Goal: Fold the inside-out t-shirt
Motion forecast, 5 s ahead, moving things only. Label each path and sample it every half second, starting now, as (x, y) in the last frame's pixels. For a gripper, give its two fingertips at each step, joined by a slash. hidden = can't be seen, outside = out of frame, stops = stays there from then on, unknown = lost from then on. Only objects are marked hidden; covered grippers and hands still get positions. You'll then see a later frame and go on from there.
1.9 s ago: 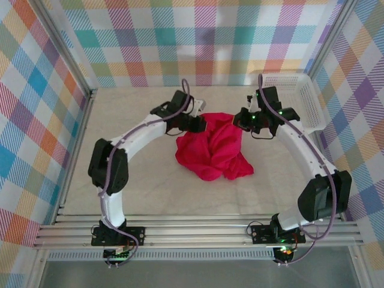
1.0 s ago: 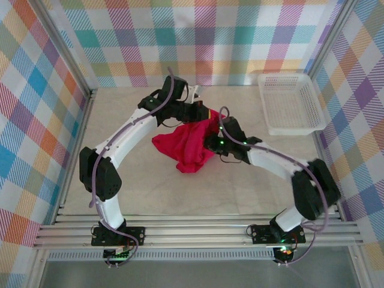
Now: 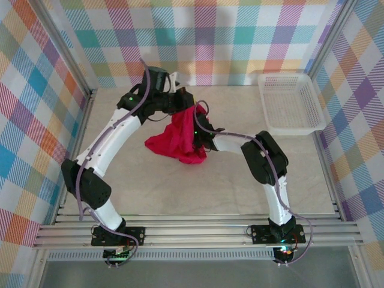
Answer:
red t-shirt: (182, 136) (193, 139) (204, 142) (214, 144) (216, 147) (216, 145) (209, 135) (210, 145) (212, 144) (216, 142) (223, 152)
robot's left gripper: (194, 102)/(194, 101) (174, 107)/(174, 107) (174, 126)/(175, 126) (188, 129)/(197, 128) (204, 135)/(215, 133) (214, 130)/(214, 130) (186, 95)/(186, 95) (191, 113)/(191, 113) (188, 108)/(188, 108) (146, 109)/(146, 109) (197, 129)/(205, 126)
robot's right gripper: (186, 134)/(186, 134) (204, 117)/(204, 117) (229, 112)/(229, 112) (221, 119)/(221, 119) (221, 121)/(221, 122) (231, 130)/(231, 130) (240, 146)/(241, 147) (217, 144)/(226, 146) (211, 142)/(211, 142) (256, 112)/(256, 112) (240, 126)/(240, 126)

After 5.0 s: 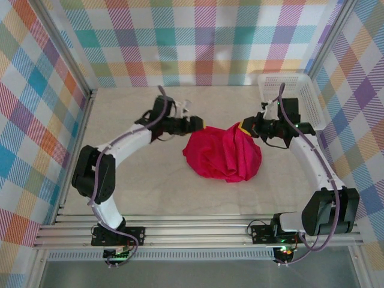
red t-shirt: (223, 152) (225, 152) (224, 151) (214, 148) (213, 149) (214, 150) (214, 151) (204, 138) (195, 126) (205, 147) (216, 151)
robot's left gripper: (196, 128)/(204, 125) (224, 150)/(232, 151) (218, 136)/(219, 136) (206, 119)/(206, 119) (187, 130)/(197, 128) (173, 157)/(183, 155) (182, 159)/(191, 155) (165, 131)/(165, 131) (129, 101)/(129, 101) (133, 130)/(143, 123) (149, 165)/(160, 159)
robot's right gripper: (240, 126)/(240, 126) (243, 120)/(243, 120) (254, 124)/(254, 124) (249, 130)/(249, 130) (244, 133)/(244, 133) (233, 130)/(244, 135) (212, 137)/(221, 140) (239, 109)/(240, 109) (266, 91)/(266, 91) (266, 114)/(266, 114) (265, 114)/(265, 114)

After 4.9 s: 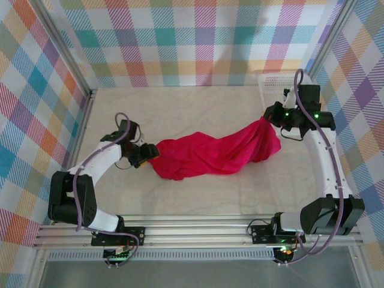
red t-shirt: (216, 151) (216, 151) (195, 120) (181, 115) (183, 125) (192, 133) (189, 161) (189, 161) (189, 161) (189, 161) (191, 167)
robot's left gripper: (146, 162)/(157, 156) (155, 161)/(155, 161) (71, 73)/(71, 73) (78, 80)/(78, 80) (116, 82)/(116, 82) (110, 99)/(111, 99) (123, 133)/(129, 128) (173, 137)/(187, 136) (197, 151)/(209, 153) (202, 128)/(202, 128) (205, 147)/(214, 154)
robot's right gripper: (265, 114)/(265, 114) (264, 114)/(264, 114) (296, 86)/(296, 87) (284, 92)/(284, 92) (274, 96)/(274, 96) (270, 125)/(270, 125) (257, 144)/(260, 147) (236, 148)/(246, 152) (236, 167)/(245, 171) (243, 168)/(244, 168) (246, 187)/(246, 187)

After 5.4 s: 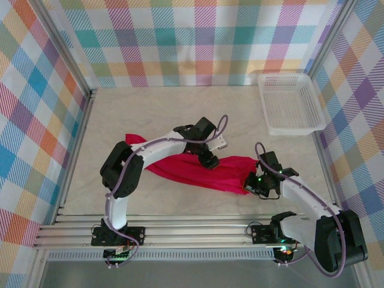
red t-shirt: (191, 167) (191, 166) (192, 160) (192, 154) (192, 154) (189, 152) (186, 151) (183, 149) stops
robot's left gripper: (209, 151)/(215, 163) (215, 154)/(215, 154) (194, 109)/(194, 109) (200, 129)/(200, 129) (200, 126)/(200, 126) (198, 120)/(198, 120) (198, 122)/(198, 122) (197, 119)/(197, 119) (191, 118)/(191, 118) (180, 132)/(180, 132) (186, 131)/(194, 132)
robot's right gripper: (245, 187)/(245, 187) (244, 179)/(245, 179) (246, 164)/(246, 164) (235, 153)/(238, 154) (211, 143)/(212, 143) (236, 128)/(236, 128) (216, 138)/(217, 139) (203, 134)/(218, 141) (209, 134)/(209, 134) (226, 120)/(226, 120) (231, 135)/(231, 135)

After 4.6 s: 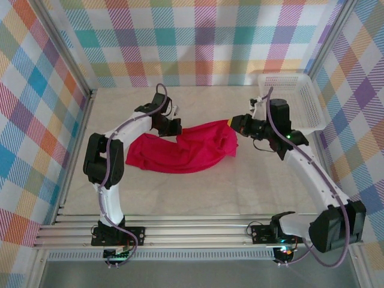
robot's left gripper: (180, 133)/(180, 133) (194, 135)/(202, 137) (218, 149)/(227, 153) (228, 144)/(228, 144) (224, 140)/(224, 140) (223, 146)/(224, 146) (224, 145)/(224, 145) (206, 143)/(213, 146) (153, 146)/(163, 144) (140, 157)/(149, 153) (136, 158)/(146, 153)
robot's right gripper: (229, 122)/(229, 122) (231, 134)/(231, 134) (232, 129)/(232, 129) (235, 130)/(235, 130) (238, 133)/(245, 139) (233, 140)/(240, 147) (231, 142)/(238, 149) (233, 142)/(241, 149) (232, 160)/(246, 167) (231, 174)/(245, 181) (229, 174)/(243, 181)

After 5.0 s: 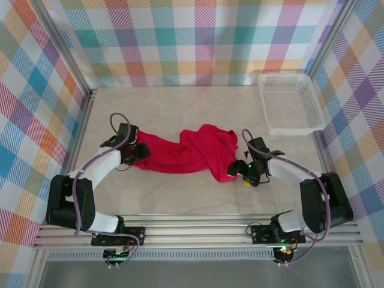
red t-shirt: (189, 152) (189, 152) (186, 148) (181, 140) (189, 118) (193, 120) (192, 129) (189, 143) (190, 140) stops
robot's left gripper: (136, 158)/(146, 153) (144, 161)/(144, 161) (135, 141)/(135, 141) (120, 120)/(120, 120) (97, 99)/(98, 99) (100, 83)/(100, 83) (79, 76)/(79, 76) (130, 94)/(130, 94) (131, 95)/(132, 94) (109, 97)/(115, 91) (150, 147)/(158, 143)
robot's right gripper: (229, 174)/(243, 181) (228, 174)/(241, 180) (233, 173)/(233, 174) (241, 122)/(241, 122) (292, 81)/(292, 81) (294, 77)/(294, 77) (310, 72)/(310, 72) (267, 83)/(267, 83) (250, 87)/(250, 87) (247, 87)/(247, 87) (238, 78)/(247, 84)

